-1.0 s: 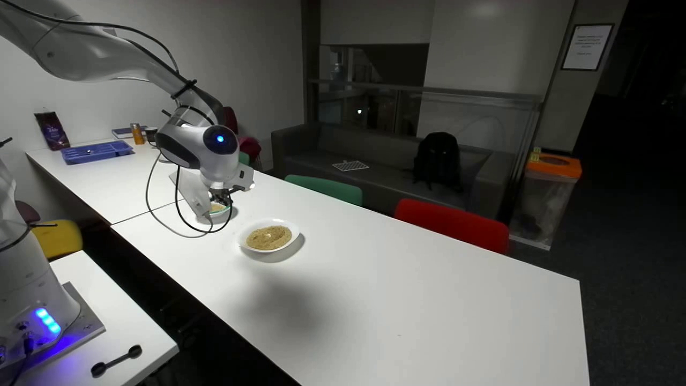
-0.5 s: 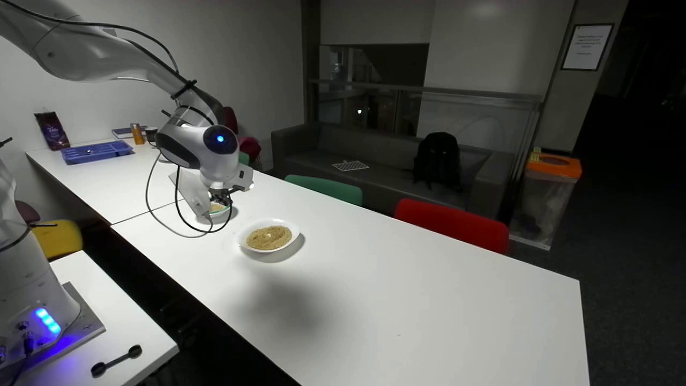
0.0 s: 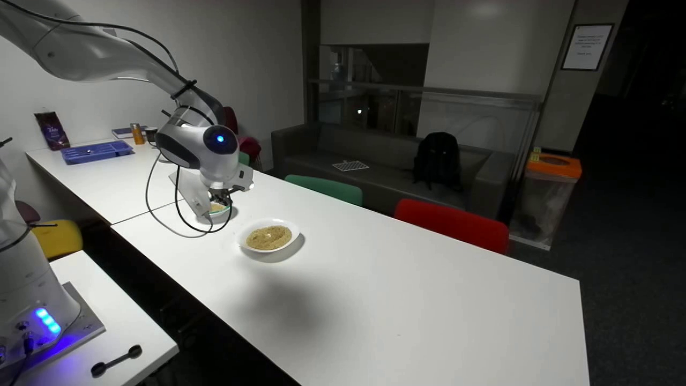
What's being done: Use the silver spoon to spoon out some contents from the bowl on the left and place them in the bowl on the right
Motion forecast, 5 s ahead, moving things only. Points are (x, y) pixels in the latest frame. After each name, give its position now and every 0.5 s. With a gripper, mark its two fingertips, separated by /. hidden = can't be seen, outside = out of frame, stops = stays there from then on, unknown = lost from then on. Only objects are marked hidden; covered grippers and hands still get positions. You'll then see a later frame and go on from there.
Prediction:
silver spoon: (220, 199) (218, 201) (217, 202) (215, 203) (215, 202) (215, 201) (216, 200) (218, 203) (223, 212) (229, 221) (238, 228)
gripper: (217, 202)/(215, 200) (216, 202)/(214, 200) (216, 203)/(214, 201) (210, 203)/(209, 200) (207, 201)/(206, 198) (208, 195)/(207, 192) (207, 188)/(206, 185) (207, 188)/(206, 184) (209, 208)/(208, 205) (219, 230)/(217, 228) (225, 240)/(223, 238)

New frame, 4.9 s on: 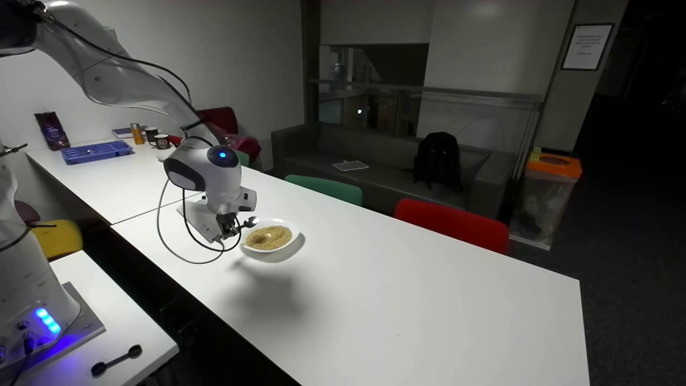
silver spoon: (238, 227) (240, 232) (241, 235) (241, 238) (244, 239) (246, 241) stops
gripper: (224, 239)/(222, 237) (228, 244)/(225, 242) (229, 245)/(227, 243) (228, 245)/(226, 243) (231, 246)/(229, 244) (233, 246)/(232, 244) (235, 250)/(234, 248) (240, 254)/(234, 245) (246, 251)/(235, 236) (239, 218)/(226, 205) (226, 199)/(209, 188)

